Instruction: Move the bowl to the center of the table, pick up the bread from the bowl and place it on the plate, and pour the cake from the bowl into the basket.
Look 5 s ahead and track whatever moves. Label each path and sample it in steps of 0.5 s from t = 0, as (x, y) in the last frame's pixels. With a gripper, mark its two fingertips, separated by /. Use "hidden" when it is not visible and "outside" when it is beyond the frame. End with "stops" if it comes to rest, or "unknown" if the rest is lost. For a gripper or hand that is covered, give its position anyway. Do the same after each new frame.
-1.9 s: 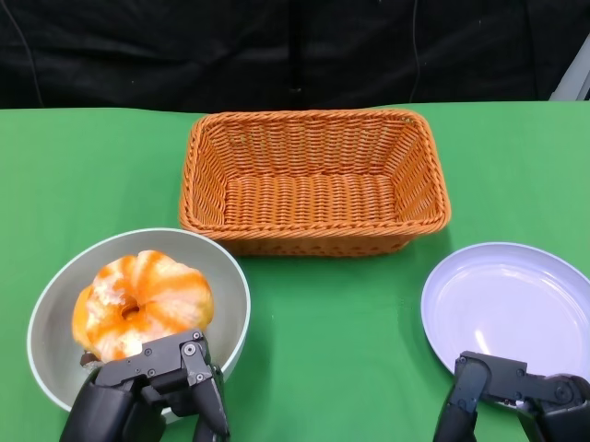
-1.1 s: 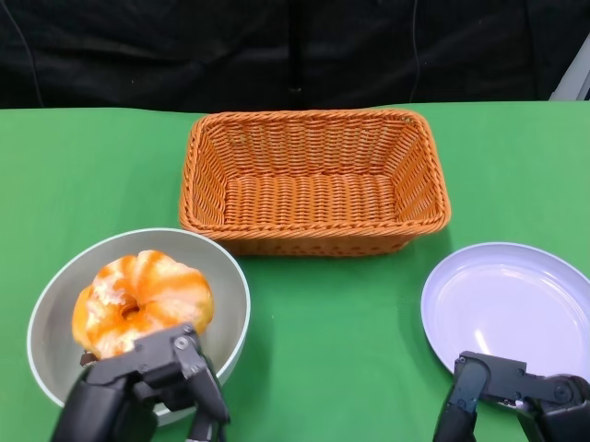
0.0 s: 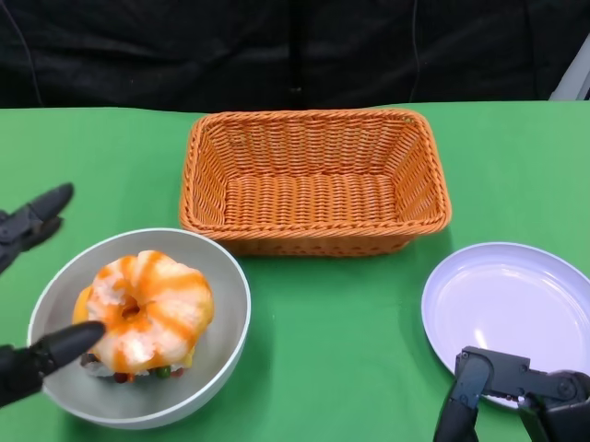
pale grey-green bowl: (139, 328) (139, 328) (139, 328) (139, 328) (178, 330) (231, 333) (270, 336) (302, 339) (321, 342) (326, 342) (327, 343)
orange-striped ring bread: (147, 312) (147, 312) (147, 312) (147, 312) (191, 315) (245, 317) (281, 318) (313, 322) (336, 329) (341, 333) (345, 341)
orange-striped ring bread: (132, 318) (132, 318) (132, 318) (132, 318) (172, 318) (225, 318) (260, 320) (291, 323) (310, 325) (312, 326) (313, 331)
brown chocolate cake slice: (115, 358) (115, 358) (115, 358) (115, 358) (151, 360) (202, 361) (237, 361) (267, 364) (284, 367) (288, 367) (289, 367)
yellow cake slice: (170, 355) (170, 355) (170, 355) (170, 355) (204, 356) (254, 358) (287, 360) (317, 364) (334, 367) hidden hidden
left gripper: (104, 328)/(73, 187) (65, 306)/(10, 181) (51, 320)/(4, 240) (64, 325)/(36, 285) (92, 313)/(81, 297) (138, 308)/(133, 298) (178, 307)/(172, 297) (212, 309)/(205, 298) (229, 315)/(222, 297) (233, 323)/(224, 287) (237, 333)/(236, 284)
right gripper: (466, 432)/(440, 440) (466, 430)/(438, 440) (466, 431)/(439, 440) (468, 432)/(440, 440) (468, 433)/(440, 440) (460, 415)/(428, 416) (411, 405)/(385, 345) (362, 401)/(338, 289) (342, 398)/(313, 279) (348, 393)/(317, 281) (345, 380)/(312, 311)

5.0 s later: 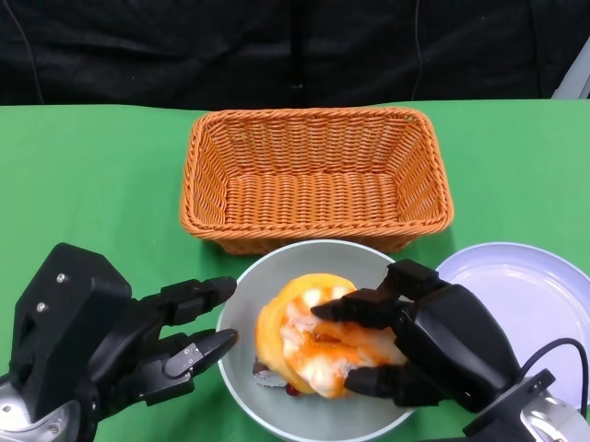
orange-striped ring bread: (345, 341) (356, 329) (380, 307) (450, 266) (513, 262) (523, 300) (529, 310) (533, 320) (521, 299) (480, 297) (455, 296)
left gripper: (237, 333)/(236, 284) (226, 342)/(224, 277) (221, 352)/(220, 273) (210, 353)/(211, 260) (206, 356)/(207, 261) stops
right gripper: (345, 380)/(312, 311) (357, 372)/(342, 343) (378, 354)/(370, 333) (445, 315)/(437, 291) (505, 304)/(494, 276) (513, 340)/(490, 290) (516, 348)/(499, 271) (518, 355)/(499, 254) (519, 352)/(499, 254) (515, 348)/(500, 241) (485, 336)/(475, 218)

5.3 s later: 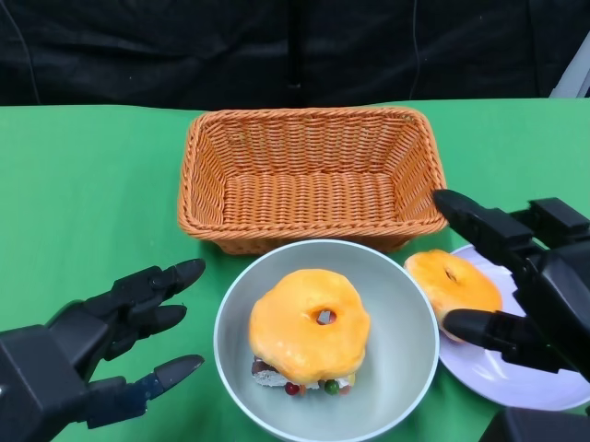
orange-striped ring bread: (311, 326) (311, 326) (308, 323) (301, 319) (300, 334) (323, 334) (373, 316) (437, 309) (493, 304) (549, 299) (544, 323)
brown chocolate cake slice: (289, 367) (289, 367) (289, 367) (289, 368) (289, 376) (296, 386) (294, 376) stops
yellow cake slice: (337, 367) (337, 367) (337, 367) (338, 366) (339, 377) (351, 398) (362, 398) stops
salmon-red cake slice: hidden hidden hidden hidden (351, 346) (373, 364) (388, 371) stops
left gripper: (204, 358)/(205, 263) (212, 366)/(213, 269) (219, 370)/(220, 272) (223, 371)/(225, 274) (226, 372)/(227, 274) (225, 372)/(226, 274) (224, 373)/(225, 276) (221, 375)/(223, 277) (217, 373)/(219, 275) stops
right gripper: (443, 321)/(434, 193) (381, 354)/(355, 226) (339, 378)/(301, 258) (328, 387)/(288, 291) (319, 370)/(286, 320) (347, 350)/(312, 313) (400, 329)/(361, 287) (466, 325)/(423, 282) (520, 320)/(482, 277) (573, 315)/(540, 272) (557, 320)/(534, 241)

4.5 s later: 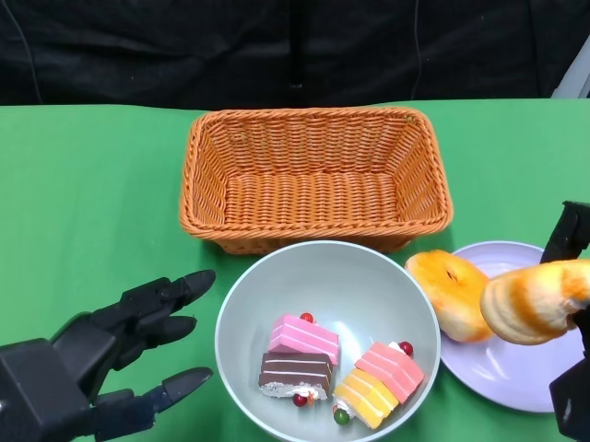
orange-striped ring bread: (455, 296) (455, 296) (455, 296) (455, 296) (455, 296) (455, 296) (456, 296) (456, 297) (461, 305) (464, 310) (466, 311)
orange-striped ring bread: (549, 299) (544, 323) (540, 339) (541, 329) (548, 332) (548, 342) (548, 337) (546, 325) (532, 361) (526, 386) (531, 391)
lavender plate: (522, 326) (522, 326) (522, 326) (522, 326) (522, 326) (522, 326) (522, 326) (522, 326) (519, 349) (517, 363) (517, 363)
left gripper: (212, 371)/(215, 274) (213, 375)/(216, 277) (214, 380)/(218, 281) (216, 386)/(221, 282) (218, 387)/(222, 281) (218, 387)/(222, 281) (218, 387)/(222, 281) (218, 387)/(223, 281) (220, 386)/(224, 279) stops
right gripper: (573, 315)/(540, 272) (557, 320)/(534, 241) (544, 321)/(529, 212) (549, 315)/(529, 207) (556, 322)/(523, 236) (554, 331)/(527, 258) (555, 328)/(527, 264) (557, 311)/(525, 257) (552, 342)/(517, 270) (546, 334)/(520, 244) (524, 276)/(523, 174)

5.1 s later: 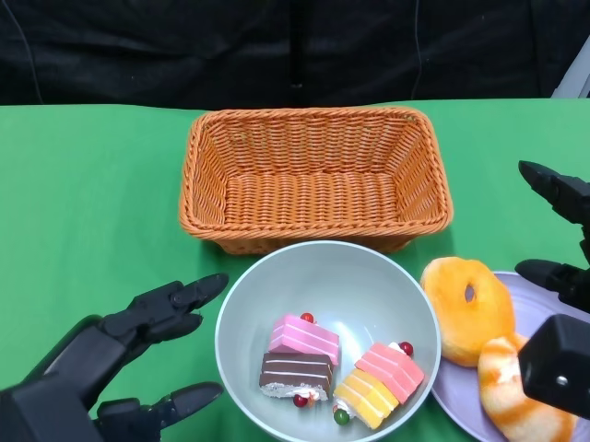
pale grey-green bowl: (327, 343) (327, 343) (327, 343) (327, 343) (311, 343) (308, 338) (313, 292) (323, 221) (331, 160) (337, 143) (342, 125)
brown chocolate cake slice: (295, 377) (295, 377) (295, 377) (295, 377) (288, 371) (281, 371) hidden hidden hidden hidden hidden
yellow cake slice: (364, 399) (364, 399) (364, 399) (364, 399) (343, 400) (333, 377) (331, 312) (331, 225) (331, 155) hidden hidden
pink cake slice: (303, 339) (303, 339) (303, 339) (303, 339) (298, 334) (283, 334) hidden hidden hidden hidden hidden
salmon-red cake slice: (390, 371) (390, 371) (390, 371) (390, 371) (372, 366) (345, 339) (327, 283) (315, 211) (305, 153) hidden hidden
left gripper: (223, 387)/(228, 277) (196, 401)/(240, 285) (196, 398)/(272, 336) (213, 398)/(274, 380) (219, 395)/(255, 393) (224, 392)/(254, 394) (240, 357)/(263, 338) (263, 301)/(274, 246) (283, 247)/(283, 166) (295, 198)/(279, 137) (306, 149)/(275, 109)
right gripper: (515, 267)/(519, 164) (517, 280)/(502, 229) (530, 324)/(505, 310) (514, 353)/(490, 349) (508, 357)/(485, 354) (512, 347)/(491, 346) (505, 354)/(485, 353) (492, 374)/(469, 371) (481, 391)/(456, 388) (477, 401)/(453, 396) (474, 410)/(450, 405)

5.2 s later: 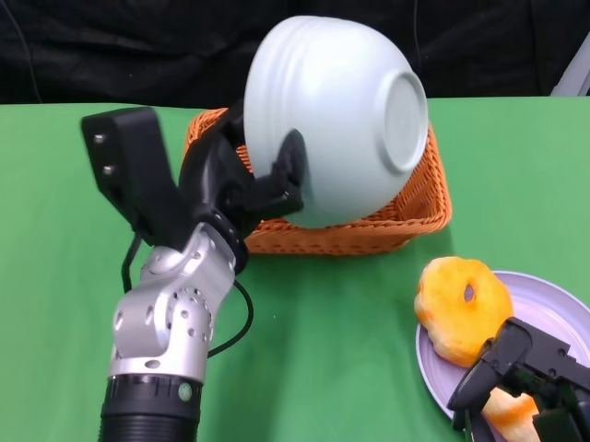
pale grey-green bowl: (335, 121) (304, 127) (273, 134) (289, 110) (298, 139) (298, 240) (288, 289) (277, 339) (271, 339) stops
left gripper: (296, 131)/(264, 99) (261, 125)/(242, 118) (218, 134)/(210, 129) (233, 131)/(217, 104) (244, 194)/(225, 127) (244, 310)/(254, 227) (218, 364)/(241, 319) (192, 418)/(227, 411) (203, 428)/(271, 408) (232, 417)/(326, 363) (267, 338)/(298, 336)
right gripper: (473, 412)/(449, 407) (473, 414)/(448, 410) (471, 415)/(446, 412) (478, 404)/(454, 400) (480, 395)/(457, 385) (477, 391)/(456, 357) (466, 391)/(447, 354) (455, 391)/(438, 350) (438, 372)/(421, 337) (431, 371)/(410, 336) (423, 380)/(401, 353)

